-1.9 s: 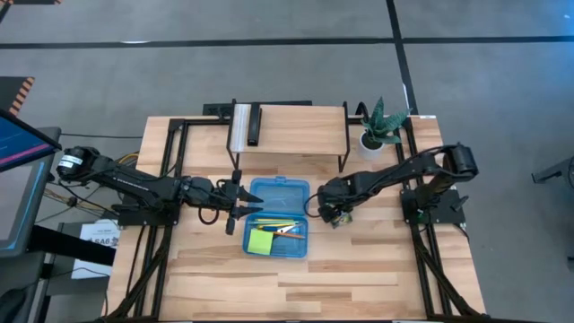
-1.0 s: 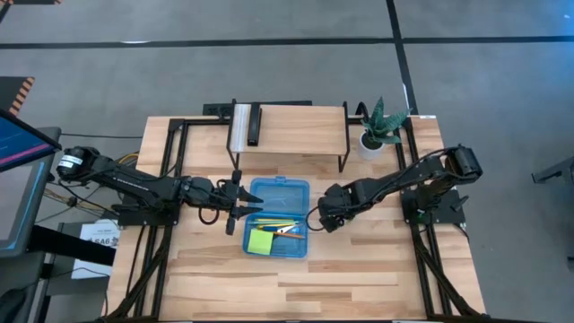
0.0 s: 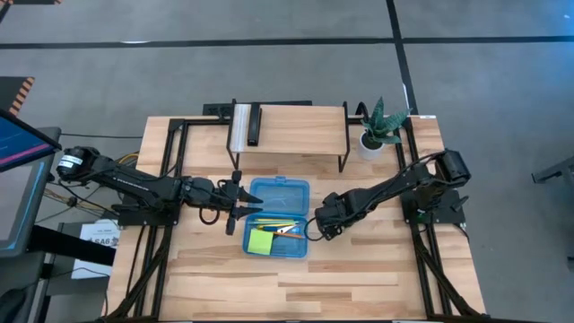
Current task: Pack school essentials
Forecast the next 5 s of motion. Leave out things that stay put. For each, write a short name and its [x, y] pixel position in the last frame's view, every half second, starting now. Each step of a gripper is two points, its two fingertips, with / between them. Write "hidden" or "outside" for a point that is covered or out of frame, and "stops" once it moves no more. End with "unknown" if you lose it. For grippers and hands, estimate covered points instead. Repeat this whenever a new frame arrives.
green and white crayon box: hidden hidden hidden hidden [300, 226] [283, 237] stops
robot's right gripper: [332, 227]/[349, 214] [334, 227]/[348, 214] [339, 223]/[342, 220] [328, 222]/[331, 217] [300, 237]/[300, 232] [288, 251]/[288, 246] [288, 251]/[288, 241] [288, 237]/[290, 225] [285, 211]/[286, 197] [305, 208]/[306, 196] [308, 207]/[309, 197]

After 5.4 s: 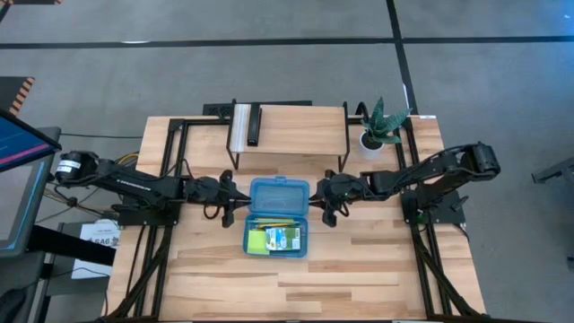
blue plastic pencil case: [277, 218] [277, 218] [277, 218] [277, 218] [276, 216] [277, 217] [276, 222] [277, 229] [277, 233] stops
robot's left gripper: [251, 200]/[252, 203] [248, 199]/[248, 200] [243, 199]/[243, 199] [248, 198]/[248, 198] [251, 197]/[251, 197] [255, 198]/[255, 198] [257, 198]/[257, 198] [255, 201]/[255, 201] [254, 221]/[254, 221] [253, 245]/[253, 245] [253, 246]/[253, 246]
robot's right gripper: [308, 204]/[309, 200] [315, 201]/[315, 201] [315, 197]/[315, 197] [308, 195]/[308, 195] [304, 193]/[304, 193] [300, 192]/[300, 192] [294, 199]/[294, 199] [293, 200]/[293, 199] [295, 222]/[295, 222] [300, 232]/[300, 232] [295, 241]/[295, 241]

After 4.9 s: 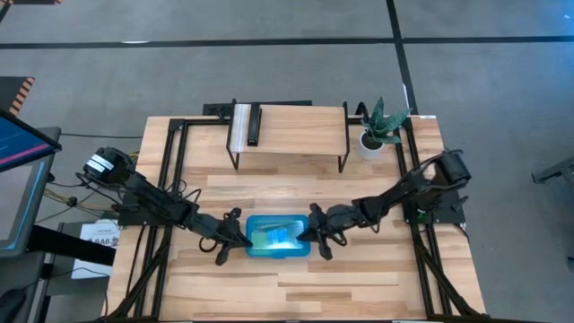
robot's left gripper: [253, 246]/[253, 246] [252, 246]/[252, 246] [254, 243]/[254, 243] [256, 229]/[256, 229] [255, 187]/[255, 187] [237, 166]/[237, 166] [234, 159]/[234, 159] [219, 159]/[219, 159] [208, 167]/[208, 167] [213, 170]/[213, 170] [219, 174]/[219, 174]
robot's right gripper: [297, 240]/[297, 240] [292, 243]/[292, 243] [294, 228]/[294, 228] [302, 209]/[301, 209] [316, 165]/[316, 165] [331, 140]/[332, 140] [330, 120]/[330, 119] [336, 123]/[336, 123] [342, 153]/[342, 152] [359, 160]/[359, 160] [361, 167]/[361, 167]

